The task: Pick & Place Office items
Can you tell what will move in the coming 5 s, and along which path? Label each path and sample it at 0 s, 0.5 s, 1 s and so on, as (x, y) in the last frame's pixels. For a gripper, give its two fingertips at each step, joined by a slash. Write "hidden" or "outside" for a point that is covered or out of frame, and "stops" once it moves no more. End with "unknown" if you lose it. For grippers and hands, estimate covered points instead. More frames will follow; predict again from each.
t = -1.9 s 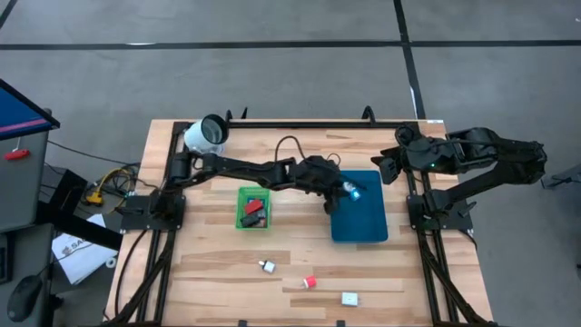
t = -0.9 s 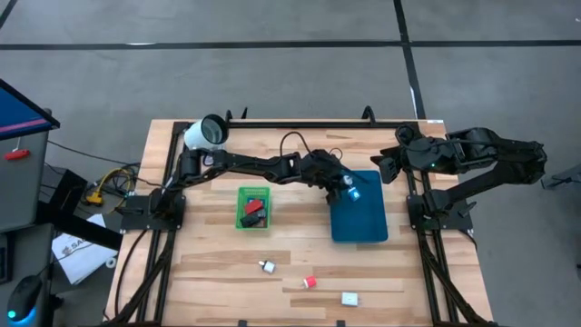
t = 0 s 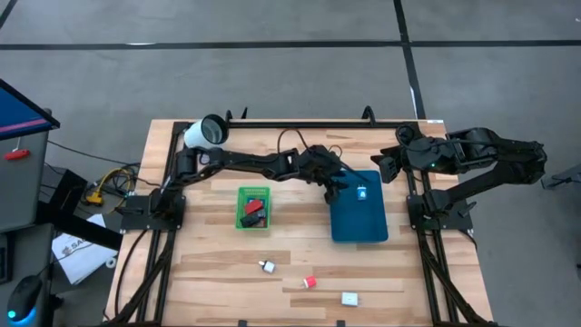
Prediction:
white charger with black plug: (268, 266) (268, 266) (268, 266) hidden hidden hidden (297, 192) (332, 195) (349, 194) (348, 190) (343, 203)
robot's left gripper: (345, 176)/(349, 186) (295, 208)/(293, 219) (263, 249)/(257, 267) (271, 264)/(264, 279) (274, 262)/(268, 277) (271, 259)/(269, 267) (298, 192)/(298, 200) (337, 193)/(337, 200) (355, 193)/(356, 199) (350, 190)/(351, 196) (346, 188)/(348, 198)
robot's right gripper: (371, 157)/(380, 151) (371, 159)/(380, 153) (366, 155)/(374, 148) (365, 154)/(372, 148) (365, 154)/(372, 148) (365, 154)/(372, 148) (364, 154)/(372, 148) (364, 152)/(371, 145) (356, 154)/(364, 148) stops

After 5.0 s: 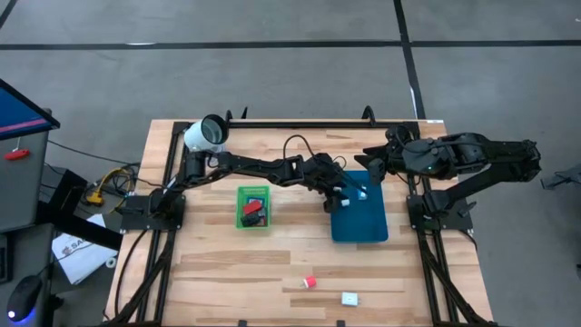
red charger: (310, 282) (310, 282) (310, 282) (310, 282) (310, 282) (310, 284) (310, 280) (310, 273) (315, 257) (326, 222) (335, 203)
robot's left gripper: (346, 188)/(348, 198) (335, 205)/(333, 216) (289, 238)/(286, 250) (300, 266)/(300, 280) (311, 273)/(313, 286) (312, 273)/(315, 285) (309, 274)/(311, 287) (307, 271)/(310, 282) (315, 254)/(318, 261) (329, 221)/(331, 229) (336, 190)/(337, 197)
robot's right gripper: (355, 157)/(363, 150) (355, 157)/(363, 151) (355, 159)/(362, 152) (350, 171)/(357, 163) (349, 188)/(355, 179) (350, 191)/(356, 181) (350, 191)/(356, 181) (350, 190)/(356, 181) (350, 190)/(356, 181) (349, 178)/(356, 170) (348, 158)/(356, 153)

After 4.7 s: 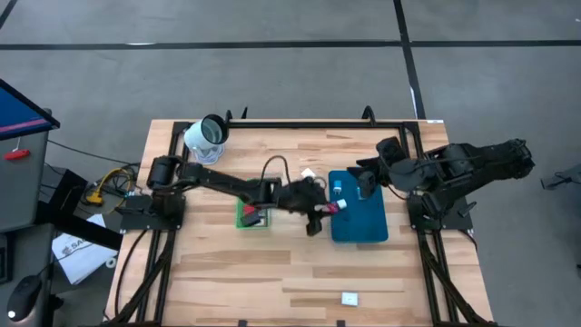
red charger: (330, 208) (338, 199) (345, 190) stops
white square charger: (309, 175) hidden hidden hidden hidden (309, 175) (309, 175) (309, 176) (306, 179) (301, 190) (296, 200)
robot's left gripper: (331, 206)/(332, 213) (344, 190)/(346, 197) (347, 186)/(348, 193) (346, 183)/(349, 195) (315, 188)/(314, 202) (301, 165)/(299, 178) (312, 166)/(310, 180) (314, 170)/(311, 183) (311, 171)/(311, 184) (304, 191)/(303, 204) (300, 192)/(292, 205)
robot's right gripper: (348, 169)/(356, 163) (347, 155)/(356, 150) (347, 153)/(356, 148) (347, 154)/(356, 149) (346, 168)/(354, 161) (346, 168)/(354, 162) (346, 164)/(354, 159) (346, 165)/(354, 160) (346, 169)/(354, 164) stops

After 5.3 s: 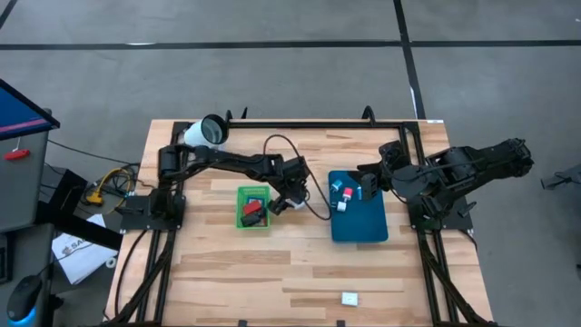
white charger with black plug: (340, 206) (340, 206) (340, 206) (340, 206) (340, 206) (340, 206) (340, 210) (342, 225) stops
white square charger: (296, 202) (296, 202) (296, 198) (308, 198) (330, 203) (348, 193) (344, 192) (336, 203) stops
robot's left gripper: (303, 193)/(294, 206) (302, 197)/(295, 208) (300, 195)/(296, 204) (307, 189)/(304, 199) (333, 204)/(333, 214) (351, 191)/(352, 201) (348, 185)/(350, 200) (335, 168)/(336, 186) (271, 156)/(273, 175) (240, 155)/(242, 173) (227, 156)/(230, 173)
robot's right gripper: (349, 172)/(357, 167) (349, 172)/(357, 168) (349, 172)/(357, 167) (350, 171)/(359, 166) (351, 171)/(359, 165) (351, 170)/(360, 165) (351, 170)/(360, 165) (362, 207)/(369, 198) (357, 272)/(361, 259) (350, 288)/(352, 275) (349, 305)/(350, 291)

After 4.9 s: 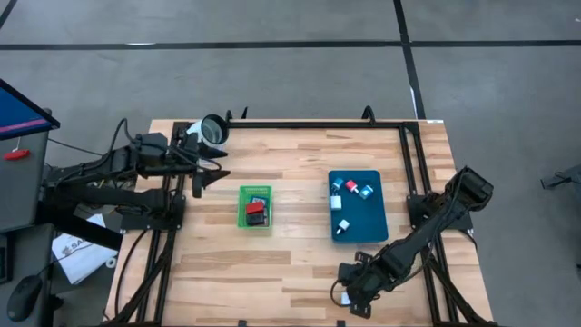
white square charger: (350, 299) hidden hidden hidden hidden hidden hidden (348, 210) stops
robot's left gripper: (229, 154)/(231, 171) (228, 166)/(229, 182) (226, 168)/(228, 185) (227, 171)/(230, 187) (240, 180)/(242, 194) (240, 178)/(243, 192) (240, 176)/(243, 191) (229, 172)/(231, 188) (230, 181)/(231, 193) (233, 192)/(233, 200) (234, 195)/(234, 200)
robot's right gripper: (351, 300)/(352, 287) (350, 306)/(351, 290) (340, 295)/(342, 280) (342, 274)/(344, 265) (352, 215)/(358, 208) (351, 208)/(357, 203) (342, 207)/(352, 199) (342, 210)/(352, 202) (342, 204)/(351, 196) (339, 206)/(348, 197) (331, 209)/(338, 199)

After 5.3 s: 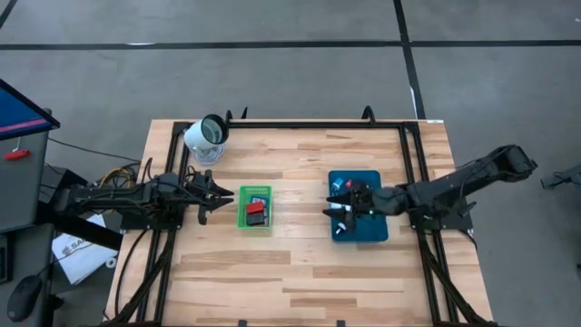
robot's right gripper: (323, 211)/(327, 200) (324, 208)/(321, 195) (356, 214)/(350, 199) (369, 217)/(362, 201) (370, 212)/(365, 197) stops

